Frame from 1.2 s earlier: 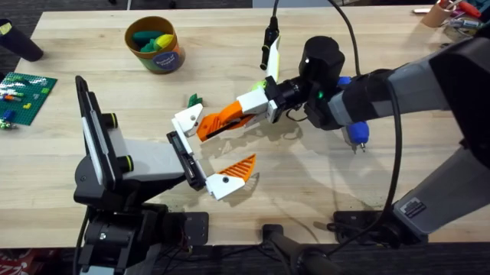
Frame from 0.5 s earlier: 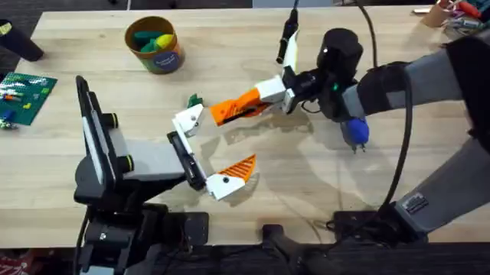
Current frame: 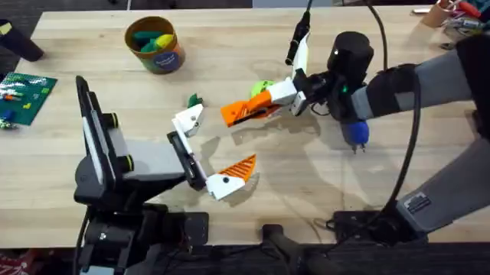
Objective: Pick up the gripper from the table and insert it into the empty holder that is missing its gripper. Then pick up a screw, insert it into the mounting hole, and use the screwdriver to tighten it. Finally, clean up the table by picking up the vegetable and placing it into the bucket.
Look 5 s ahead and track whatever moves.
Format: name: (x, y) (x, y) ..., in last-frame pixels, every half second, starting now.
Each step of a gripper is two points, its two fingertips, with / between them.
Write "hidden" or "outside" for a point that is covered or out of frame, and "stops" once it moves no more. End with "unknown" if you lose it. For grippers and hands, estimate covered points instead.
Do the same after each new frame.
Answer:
orange ribbed gripper finger: (240, 112) (233, 117) (227, 132) (224, 130) (219, 125) (216, 123) (214, 123) (208, 121) (204, 118) stops
robot's right gripper: (250, 108)/(250, 108) (244, 112)/(244, 112) (237, 127)/(237, 127) (235, 128)/(235, 128) (231, 120)/(231, 120) (227, 120)/(227, 120) (226, 118)/(226, 118) (220, 116)/(220, 116) (211, 112)/(211, 112) stops

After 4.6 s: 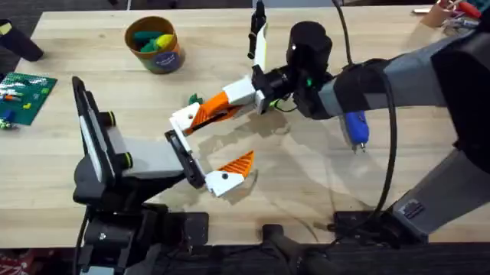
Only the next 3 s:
robot's right gripper: (208, 112)/(208, 112) (208, 112)/(208, 112) (205, 108)/(208, 115) (202, 103)/(210, 121) (240, 61)/(243, 81) (280, 49)/(297, 60) (283, 54)/(318, 26)

